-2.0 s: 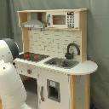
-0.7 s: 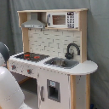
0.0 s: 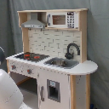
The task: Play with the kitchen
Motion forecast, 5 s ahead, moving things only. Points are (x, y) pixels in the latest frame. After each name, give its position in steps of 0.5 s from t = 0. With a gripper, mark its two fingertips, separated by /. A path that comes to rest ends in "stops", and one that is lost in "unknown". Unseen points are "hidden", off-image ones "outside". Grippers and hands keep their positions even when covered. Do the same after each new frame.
robot gripper: outside outside outside outside outside outside outside outside outside (9, 63)/(3, 61) (10, 64)/(5, 63)

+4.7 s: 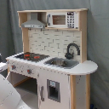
robot gripper: (9, 63)/(3, 61) (11, 65)/(6, 64) (14, 67)/(8, 66) (15, 68)/(9, 67) (15, 69)/(10, 67) (16, 69)/(11, 68) (16, 69)/(10, 67) (15, 69)/(10, 67) (16, 69)/(11, 68) outside outside

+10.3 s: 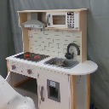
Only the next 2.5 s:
white toy oven door: (7, 94) (11, 94) (16, 94) (20, 93) (23, 92) (24, 91)
robot gripper: outside outside (12, 83)/(13, 92) (23, 83)/(24, 94) (29, 81)/(29, 92) (31, 79)/(32, 90)

